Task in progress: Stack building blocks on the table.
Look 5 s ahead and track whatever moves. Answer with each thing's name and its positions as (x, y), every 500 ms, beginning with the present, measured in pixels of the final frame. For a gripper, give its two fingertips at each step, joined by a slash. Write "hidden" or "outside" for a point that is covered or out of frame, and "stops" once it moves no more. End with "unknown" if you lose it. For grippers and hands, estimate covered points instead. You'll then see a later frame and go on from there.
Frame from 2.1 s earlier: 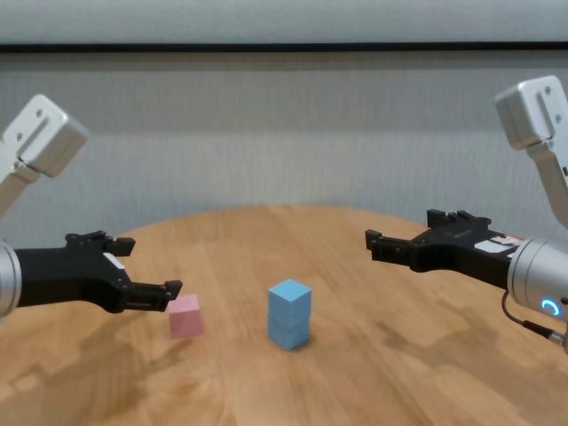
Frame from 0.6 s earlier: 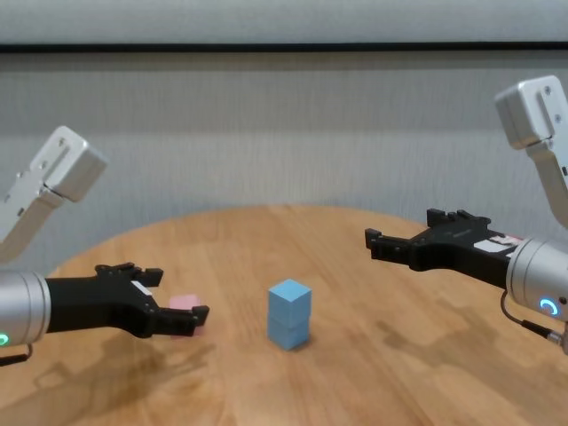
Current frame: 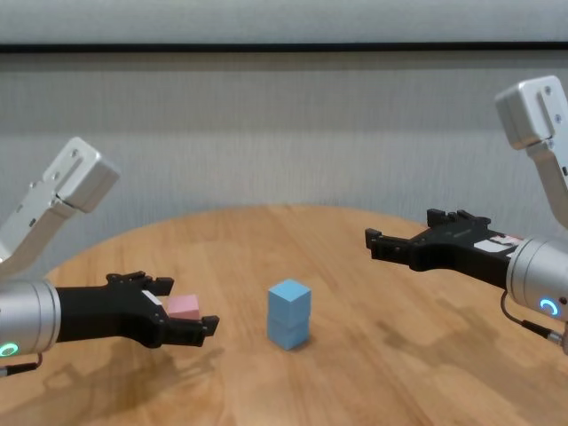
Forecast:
pink cube block: (185, 316) (185, 316) (185, 316) (185, 316) (185, 316) (186, 316) (192, 299) (199, 264) (220, 243) (240, 246) (261, 248)
robot's left gripper: (172, 279)/(214, 315) (172, 280)/(213, 314) (174, 282)/(215, 317) (175, 284)/(216, 319) (176, 287)/(214, 318) (180, 292)/(207, 315) (177, 279)/(200, 298) (187, 238)/(209, 260) (222, 219)/(244, 243) (245, 224)/(268, 246) (261, 224)/(284, 246)

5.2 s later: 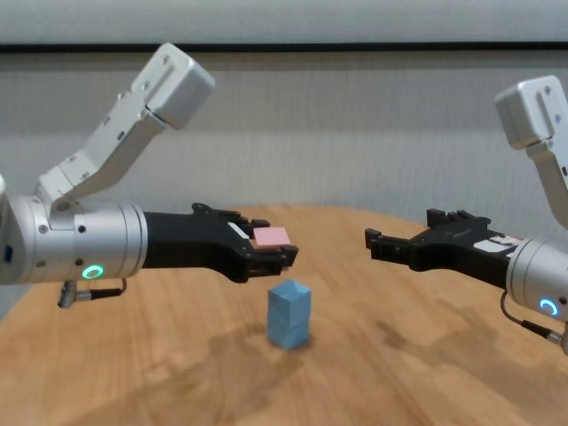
pink cube block: (272, 249) (281, 256) (288, 263) (286, 266) (288, 267) (290, 270) (291, 272) (289, 272) stops
robot's left gripper: (269, 225)/(293, 247) (283, 232)/(307, 254) (286, 237)/(310, 259) (284, 241)/(308, 261) (286, 241)/(309, 262) (288, 244)/(311, 265) (288, 247)/(312, 269) (282, 241)/(315, 270) (264, 220)/(307, 256) (232, 191)/(278, 224) (215, 170)/(262, 202)

